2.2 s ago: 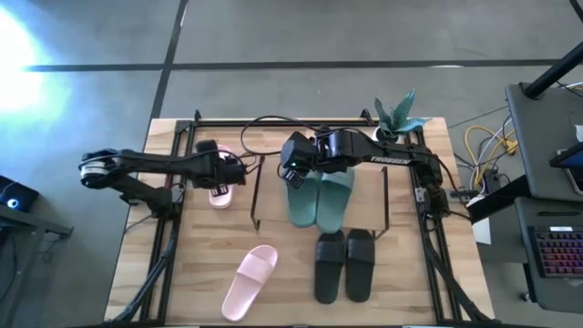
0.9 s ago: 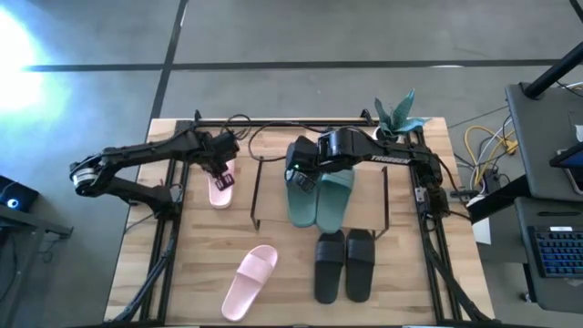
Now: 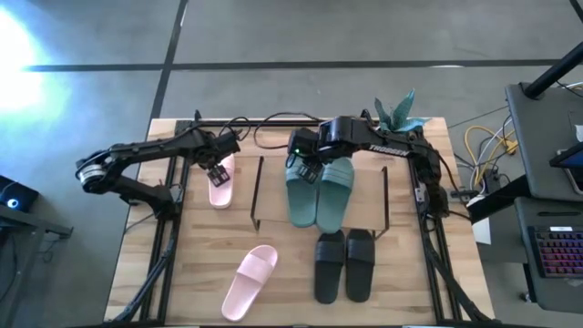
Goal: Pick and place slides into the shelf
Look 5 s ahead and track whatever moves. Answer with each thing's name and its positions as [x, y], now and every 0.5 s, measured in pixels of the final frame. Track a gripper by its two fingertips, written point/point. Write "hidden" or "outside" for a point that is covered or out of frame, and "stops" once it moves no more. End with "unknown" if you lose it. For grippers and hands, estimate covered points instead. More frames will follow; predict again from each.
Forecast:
pink slide: [222, 177] [222, 177] [223, 173] [224, 169] [228, 185] [235, 215] [241, 245] [262, 270] [276, 278] [285, 274] [293, 268]
robot's left gripper: [208, 158]/[215, 168] [211, 158]/[216, 169] [213, 155]/[216, 164] [218, 158]/[218, 158] [216, 148]/[216, 148] [221, 161]/[221, 161] [242, 216]/[242, 216] [264, 254]/[264, 254] [276, 252]/[276, 252] [286, 247]/[286, 247] [292, 249]/[292, 249]
robot's right gripper: [312, 159]/[318, 151] [313, 154]/[319, 147] [312, 150]/[319, 145] [311, 149]/[318, 144] [315, 138]/[322, 132] [333, 111]/[339, 108] [340, 121]/[344, 119] [342, 131]/[343, 130] [341, 132]/[343, 131] [341, 135]/[343, 134] [343, 143]/[344, 142]

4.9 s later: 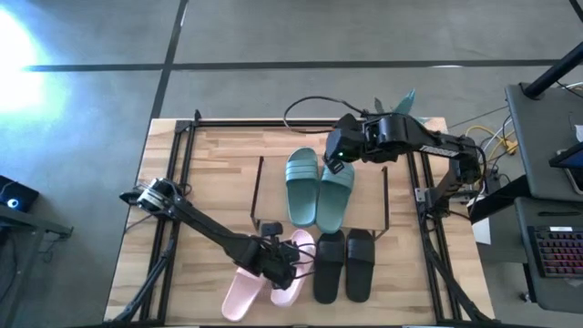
pink slide: [250, 282] [250, 282] [250, 282] [250, 282] [250, 282] [251, 280] [256, 272] [260, 265] [261, 263] [263, 256] [266, 256]
robot's left gripper: [290, 249]/[290, 249] [297, 244]/[298, 251] [289, 239]/[291, 254] [252, 242]/[251, 258] [242, 267]/[239, 280] [252, 265]/[249, 277] [262, 258]/[262, 258] [271, 243]/[271, 243] [267, 242]/[267, 242] [272, 239]/[272, 239] [272, 238]/[272, 246]
robot's right gripper: [342, 142]/[344, 141] [344, 143]/[345, 142] [348, 141]/[350, 140] [349, 141]/[350, 140] [349, 141]/[351, 140] [350, 143]/[351, 142] [350, 144]/[351, 142] [352, 142]/[353, 141] [353, 140]/[355, 139] [354, 144]/[355, 143] [357, 146]/[358, 144]

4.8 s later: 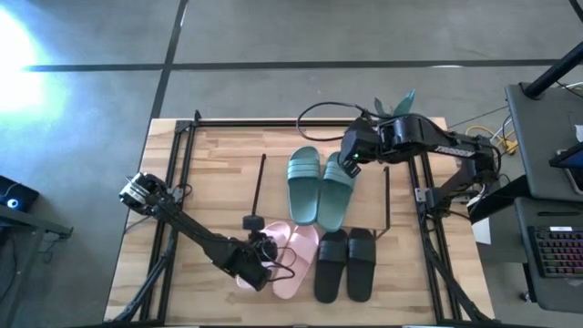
pink slide: [296, 261] [296, 261] [296, 261] [296, 261] [296, 261] [296, 261] [296, 261] [296, 261] [296, 261] [297, 257] [300, 249]
pink slide: [263, 255] [270, 257] [269, 256] [268, 256] [269, 255] [270, 253] [271, 252] [271, 252] [271, 252] [271, 251] [272, 245]
robot's left gripper: [272, 236]/[272, 239] [273, 239]/[274, 251] [246, 270]/[244, 279] [249, 312]/[249, 313] [252, 296]/[252, 296] [258, 290]/[258, 290] [258, 290]/[258, 290] [249, 295]/[249, 295] [250, 290]/[250, 290] [252, 287]/[252, 287] [254, 284]/[254, 284]
robot's right gripper: [355, 145]/[356, 144] [359, 144]/[360, 143] [359, 146]/[360, 145] [360, 191]/[361, 190] [359, 256]/[360, 254] [340, 286]/[341, 285] [317, 320]/[317, 319] [282, 319]/[283, 318] [285, 305]/[286, 304] [282, 297]/[283, 297] [291, 287]/[292, 287]

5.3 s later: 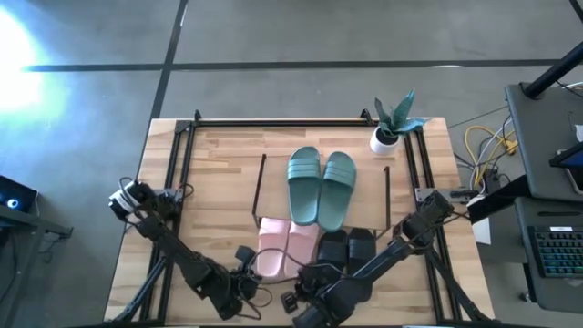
pink slide: [273, 241] [275, 232] [275, 231] [275, 231] [275, 231] [275, 231] [275, 231] [275, 231] [275, 231] [275, 230] [276, 226]
black slide: [330, 266] [330, 266] [330, 266] [332, 252] [333, 243] [333, 239] stops
black slide: [361, 265] [361, 265] [361, 265] [361, 265] [361, 265] [361, 265] [361, 259] [361, 245] [361, 237] stops
robot's left gripper: [261, 278]/[261, 278] [261, 275]/[261, 275] [257, 284]/[257, 284] [257, 284]/[257, 284] [257, 280]/[257, 280] [257, 280]/[257, 280] [258, 281]/[258, 281] [257, 281]/[257, 281] [257, 280]/[257, 280] [267, 278]/[267, 278] [273, 260]/[273, 260]
robot's right gripper: [297, 278]/[298, 278] [307, 288]/[308, 287] [326, 314]/[327, 314] [334, 291]/[335, 290] [324, 277]/[325, 277] [333, 306]/[334, 305] [369, 306]/[370, 306] [364, 289]/[365, 289] [359, 272]/[360, 272] [331, 295]/[333, 294] [294, 284]/[295, 283]

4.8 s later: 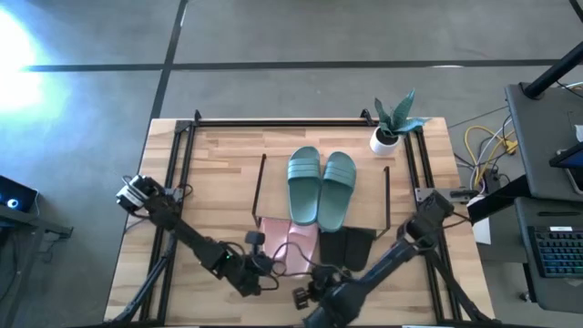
pink slide: [302, 242] [302, 241] [303, 234] [304, 226] [304, 225] [304, 225] [304, 219] [304, 214] stops
pink slide: [275, 229] [276, 224] [276, 223] [277, 218] [279, 210] stops
black slide: [333, 238] [333, 238] [333, 238] [333, 238] [333, 238] [333, 238] [333, 238] [333, 238] [333, 237] [333, 230] [332, 216]
robot's left gripper: [274, 262]/[274, 262] [267, 265]/[267, 265] [265, 268]/[265, 268] [268, 260]/[268, 260] [273, 243]/[273, 243] [240, 283]/[240, 283] stops
robot's right gripper: [314, 282]/[315, 282] [292, 283]/[293, 283] [296, 271]/[297, 270] [290, 269]/[291, 269] [290, 286]/[291, 285] [304, 282]/[305, 282] [295, 255]/[296, 254] [297, 260]/[298, 259] [333, 276]/[334, 276] [332, 263]/[333, 263] [328, 251]/[329, 251]

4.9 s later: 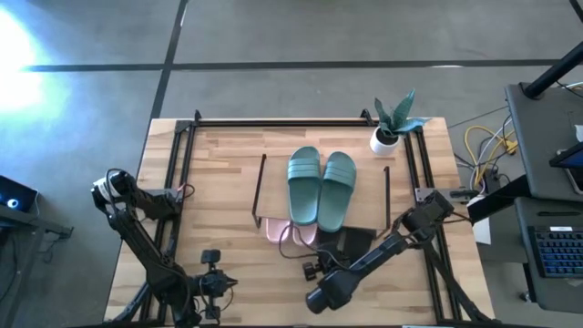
black slide: [360, 236] [360, 235] [360, 230] [359, 221] stops
robot's left gripper: [237, 283]/[237, 283] [238, 284]/[238, 284] [238, 284]/[238, 284] [237, 285]/[237, 285] [242, 285]/[242, 285] [273, 282]/[273, 282] [262, 239]/[262, 239] [256, 174]/[256, 174] [257, 170]/[257, 170] [250, 161]/[250, 161] [249, 152]/[249, 152]
robot's right gripper: [327, 251]/[328, 250] [339, 276]/[340, 276] [358, 265]/[359, 265] [360, 255]/[361, 255] [353, 265]/[354, 265] [324, 259]/[325, 258] [317, 238]/[318, 237] [350, 183]/[350, 182] [373, 178]/[373, 177] [377, 177]/[377, 176] [379, 187]/[379, 187]

